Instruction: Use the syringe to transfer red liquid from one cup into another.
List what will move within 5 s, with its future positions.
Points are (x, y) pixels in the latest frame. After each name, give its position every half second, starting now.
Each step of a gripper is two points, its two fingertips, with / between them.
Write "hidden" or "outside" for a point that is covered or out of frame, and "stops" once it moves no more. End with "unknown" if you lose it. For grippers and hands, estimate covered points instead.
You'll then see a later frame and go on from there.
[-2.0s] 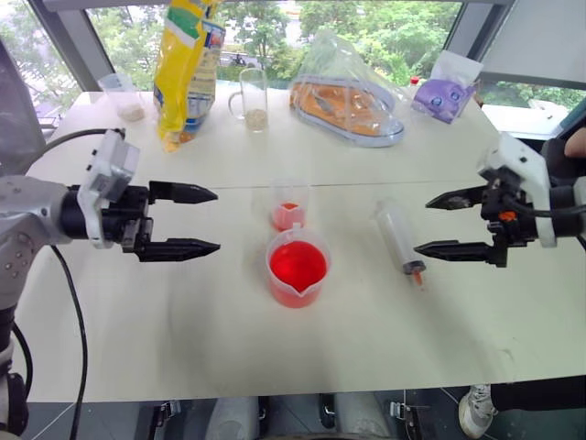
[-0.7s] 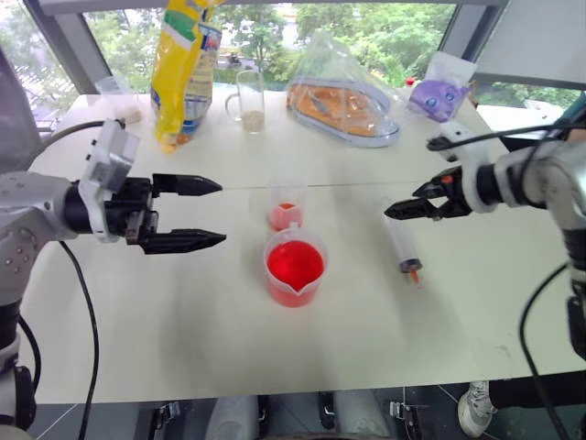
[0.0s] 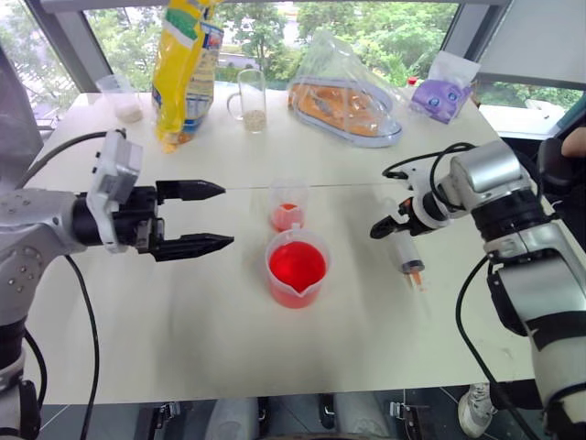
clear plastic syringe: (400, 238) (394, 217) (373, 139) (317, 173) (298, 214) (297, 221) (297, 222) (296, 219) (296, 215) (295, 211) (295, 180)
left gripper: (226, 191)/(234, 239) (223, 185)/(233, 234) (219, 148)/(231, 192) (233, 125)/(243, 170) (260, 133)/(265, 181) (283, 157)/(287, 193) (298, 179)/(300, 189) (299, 175)/(301, 183) (298, 167)/(300, 175) (292, 159)/(294, 170) (253, 149)/(262, 185)
right gripper: (385, 226)/(370, 236) (382, 205)/(371, 211) (369, 122)/(351, 138) (315, 154)/(296, 177) (296, 195)/(280, 219) (295, 201)/(279, 225) (294, 202)/(278, 226) (294, 201)/(279, 226) (295, 200)/(280, 225) (294, 199)/(279, 223) (294, 171)/(276, 198)

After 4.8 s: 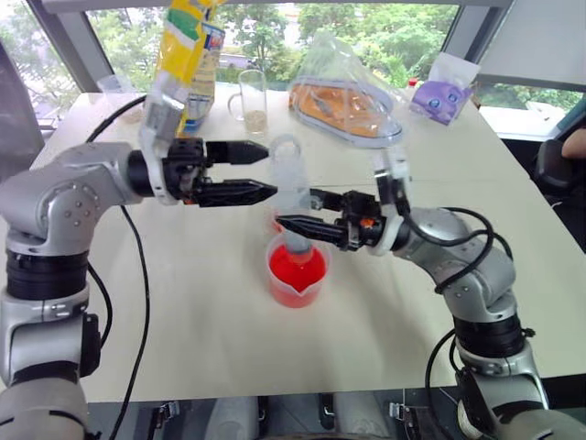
clear plastic syringe: (292, 203) (301, 136) (289, 128) (287, 134) (285, 140) (283, 146) (282, 149) (282, 152) (281, 150) (292, 124) (350, 127)
left gripper: (270, 152)/(278, 190) (218, 144)/(229, 177) (217, 131)/(233, 162) (243, 112)/(254, 133) (268, 93)/(276, 104) (284, 85)/(289, 90) (285, 94)/(289, 99) (286, 104)/(289, 109) (257, 94)/(273, 110) (232, 114)/(254, 141) (231, 163)/(247, 199)
right gripper: (291, 192)/(275, 219) (299, 127)/(279, 157) (286, 110)/(271, 126) (284, 117)/(269, 134) (282, 125)/(268, 142) (280, 131)/(265, 149) (280, 133)/(265, 152) (279, 135)/(265, 154) (278, 130)/(264, 150) (290, 100)/(274, 118) (347, 108)/(332, 118)

